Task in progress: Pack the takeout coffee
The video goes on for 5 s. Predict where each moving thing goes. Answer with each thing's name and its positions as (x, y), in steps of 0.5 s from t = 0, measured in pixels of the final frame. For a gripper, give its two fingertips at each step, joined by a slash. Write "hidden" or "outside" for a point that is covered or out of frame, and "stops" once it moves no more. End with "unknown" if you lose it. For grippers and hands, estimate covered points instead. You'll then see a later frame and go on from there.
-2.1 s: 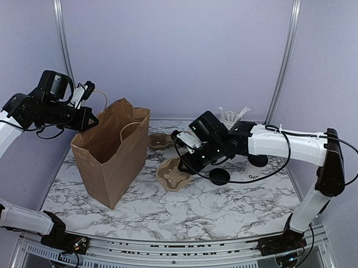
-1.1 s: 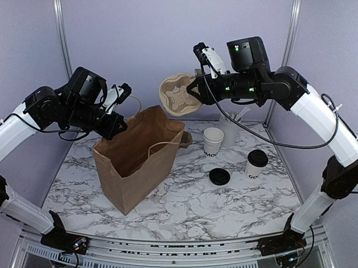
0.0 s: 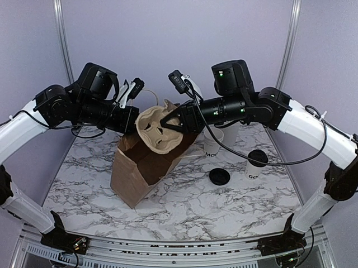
brown paper bag: (151, 155) (164, 164) (166, 167) (169, 174) (167, 171) (168, 171) (167, 171) (166, 171) (167, 171) (169, 171) (170, 171)
tan pulp cup carrier: (160, 128) (161, 131) (163, 135) (167, 145) (171, 150) (171, 154) (169, 155) (167, 156) (169, 159) (171, 162) (171, 167)
robot's left gripper: (146, 126)/(146, 126) (154, 131)/(154, 131) (156, 134)/(156, 134) (158, 138)/(158, 138) (157, 136)/(158, 137) (150, 130)/(157, 130) (132, 123)/(142, 123) (133, 131)/(142, 133) (145, 138)/(149, 140) (147, 139)/(151, 141) (147, 139)/(151, 141)
robot's right gripper: (161, 124)/(166, 121) (161, 125)/(166, 121) (165, 129)/(170, 125) (169, 142)/(174, 138) (175, 146)/(180, 142) (175, 150)/(180, 146) (173, 150)/(178, 146) (172, 151)/(177, 147) (174, 153)/(179, 149) (174, 157)/(180, 153) (172, 157)/(180, 152)

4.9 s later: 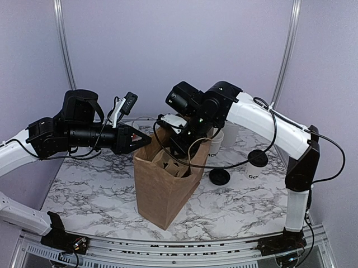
robot's left gripper: (147, 139)/(151, 141) (147, 139)/(151, 141) (147, 139)/(151, 140) (147, 139)/(151, 140) (146, 136)/(150, 138) (140, 126)/(147, 128) (108, 107)/(116, 106) (91, 125)/(99, 119) (103, 161)/(112, 157) (113, 178)/(121, 174) (123, 186)/(131, 184)
robot's right gripper: (173, 157)/(180, 152) (172, 157)/(182, 149) (170, 154)/(182, 146) (169, 144)/(181, 136) (166, 128)/(182, 119) (182, 109)/(199, 103) (213, 109)/(231, 108) (222, 147)/(236, 148) (206, 180)/(217, 181) (199, 191)/(203, 191) (196, 192)/(197, 192)

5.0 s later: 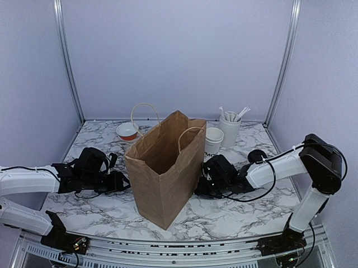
brown paper bag: (166, 169) (149, 166) stops
robot's left gripper: (123, 187)/(131, 184) (123, 193)/(132, 192) (130, 200)/(138, 200) (128, 196)/(136, 196) (104, 171)/(115, 168) (87, 153)/(106, 146) (84, 143)/(104, 136) stops
robot's right gripper: (195, 192)/(197, 192) (177, 178)/(179, 179) (158, 164)/(160, 164) (172, 150)/(175, 150) (186, 143)/(192, 143) (210, 141)/(226, 142) (249, 145)/(268, 150) (249, 152)/(269, 155) (250, 156)/(269, 157) stops

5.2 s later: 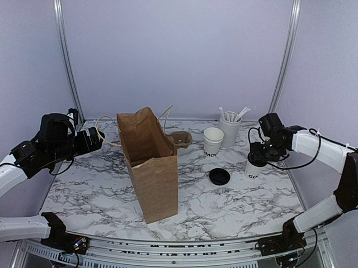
brown paper bag: (150, 166) (150, 166) (150, 166) (150, 166) (150, 166) (150, 166) (153, 166) (161, 165) (168, 164) (172, 164) (173, 164)
white coffee cup with black lid: (256, 165) (256, 165) (256, 158) (245, 126) (220, 89) (186, 72) (158, 77) (154, 98) (157, 116) (164, 134) (166, 146)
robot's left gripper: (83, 142)/(103, 135) (84, 143)/(104, 136) (81, 145)/(101, 137) (91, 163)/(110, 156) (103, 184)/(122, 180) (113, 190)/(132, 187) (118, 194)/(137, 192) (124, 196)/(144, 195) (135, 196)/(155, 196) (138, 196)/(158, 196) (136, 193)/(156, 193)
robot's right gripper: (251, 156)/(266, 157) (251, 156)/(266, 157) (252, 149)/(267, 149) (246, 118)/(261, 119) (216, 75)/(233, 75) (186, 62)/(205, 60) (152, 75)/(170, 69) (146, 97)/(164, 90) (154, 111)/(172, 104) (159, 127)/(175, 119) (161, 144)/(177, 135)

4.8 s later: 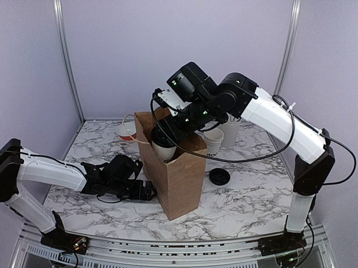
white coffee cup with black lid: (165, 143) (167, 150) (169, 157) hidden hidden hidden hidden hidden hidden hidden hidden
robot's left gripper: (137, 194)/(157, 194) (135, 193)/(155, 193) (134, 194)/(153, 194) (131, 193)/(150, 193) (131, 193)/(150, 192) (131, 193)/(150, 192) stops
robot's right gripper: (158, 138)/(174, 129) (163, 146)/(179, 137) (163, 154)/(179, 146) (167, 163)/(184, 156) (172, 171)/(189, 165) (174, 180)/(191, 174) (174, 183)/(190, 177) stops

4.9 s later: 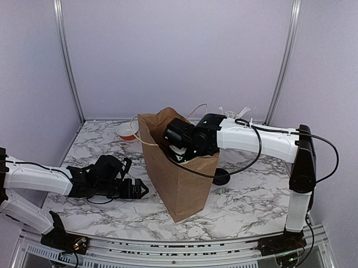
brown paper bag: (178, 165) (182, 166) (184, 167) (184, 167) (184, 167) (184, 167) (186, 166) (191, 165) (194, 164) stops
robot's left gripper: (129, 191)/(148, 190) (129, 191)/(147, 190) (128, 190)/(147, 189) (128, 189)/(146, 188) (128, 188)/(147, 187) (128, 186)/(147, 185) (129, 184)/(147, 183) (129, 180)/(148, 178) (130, 172)/(150, 171) (128, 161)/(148, 158) (117, 143)/(137, 138)
robot's right gripper: (173, 185)/(189, 179) (174, 185)/(190, 179) (177, 187)/(196, 180) (176, 183)/(197, 176) (174, 178)/(195, 171) (172, 171)/(194, 165) (171, 160)/(193, 154) (170, 148)/(193, 145) (173, 132)/(195, 131) (176, 98)/(197, 98) (224, 70)/(239, 74)

